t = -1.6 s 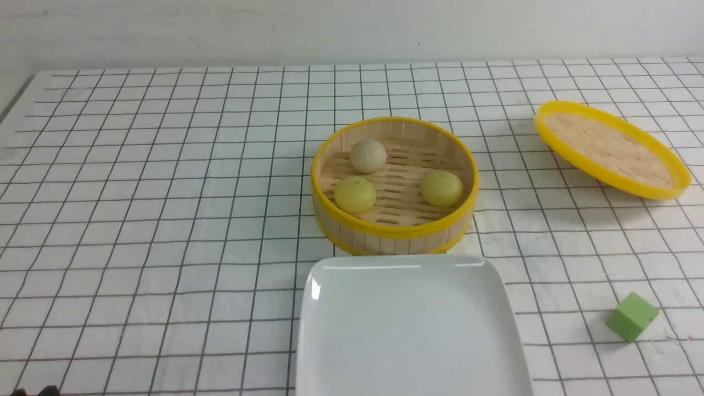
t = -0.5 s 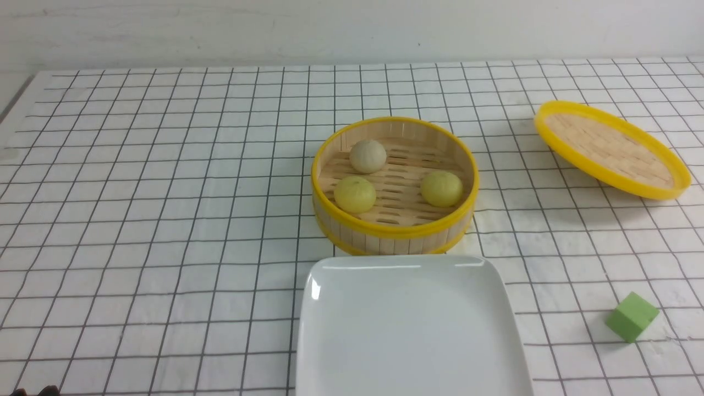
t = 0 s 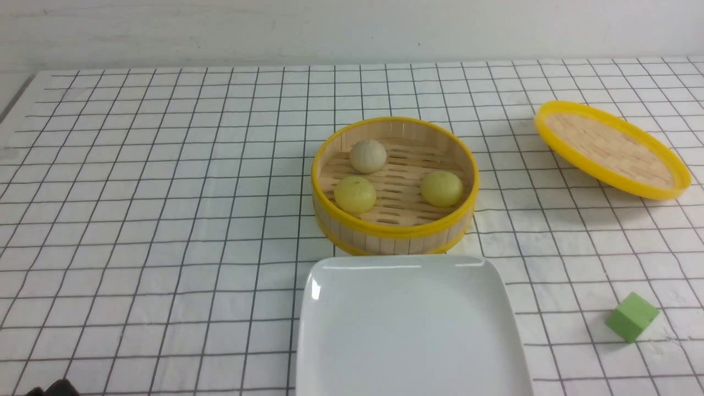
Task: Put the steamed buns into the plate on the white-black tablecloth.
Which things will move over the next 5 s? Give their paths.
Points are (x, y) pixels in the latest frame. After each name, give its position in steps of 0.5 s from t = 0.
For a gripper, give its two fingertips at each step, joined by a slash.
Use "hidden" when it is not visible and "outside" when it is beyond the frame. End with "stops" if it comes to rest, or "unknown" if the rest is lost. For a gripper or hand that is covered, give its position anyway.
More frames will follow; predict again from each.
yellow steamed bun: (441, 188) (441, 188) (441, 188) (441, 188) (445, 225) (450, 271) (454, 317) stops
robot's left gripper: outside (82, 380)/(85, 365) outside (116, 395)/(117, 394) outside outside outside/(118, 395) (113, 377)/(124, 373) (253, 270)/(261, 268) (326, 181)/(350, 181) (341, 180)/(372, 184)
robot's right gripper: outside outside outside (474, 224)/(496, 221) (435, 182)/(459, 174) (464, 153)/(466, 152) (451, 308)/(459, 305) (489, 263)/(526, 249) outside outside outside

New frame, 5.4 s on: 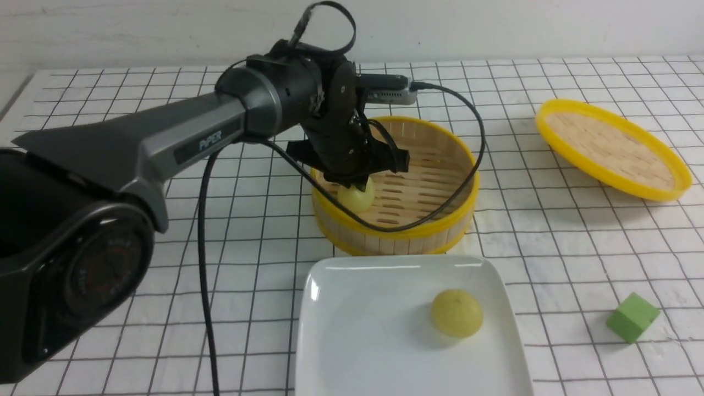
yellow steamed bun: (355, 195) (339, 195) (351, 295) (358, 315) stops
white steamed bun: hidden (368, 156) (368, 156) hidden hidden (366, 157) (358, 97) (370, 150) (402, 370) (404, 375) (405, 377)
robot's left gripper: (359, 185)/(362, 185) (293, 101)/(295, 102) (343, 286)/(361, 288) (358, 209)/(398, 208) (357, 119)/(368, 119) (352, 144)/(379, 146) (360, 77)/(362, 77) (358, 176)/(361, 176) (413, 341)/(426, 345) (401, 343)/(439, 357) (411, 312)/(424, 318)

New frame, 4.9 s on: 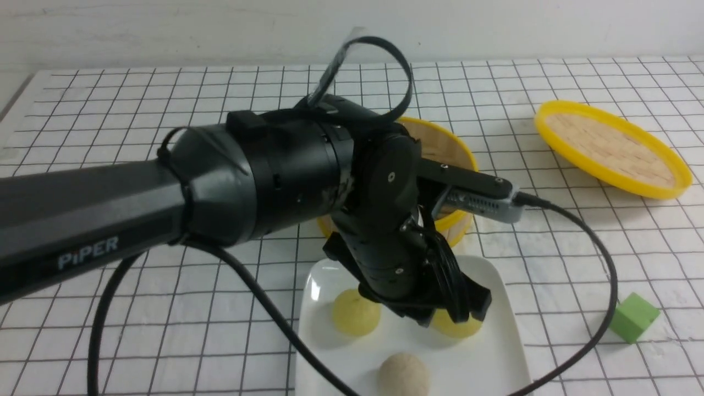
robot's left gripper: (410, 308)/(432, 318) (412, 312)/(412, 312) (410, 310)/(411, 310) (341, 214)/(341, 214) (110, 219)/(110, 219) (160, 289)/(161, 289) (132, 312)/(134, 312) (82, 341)/(85, 341) outside outside outside

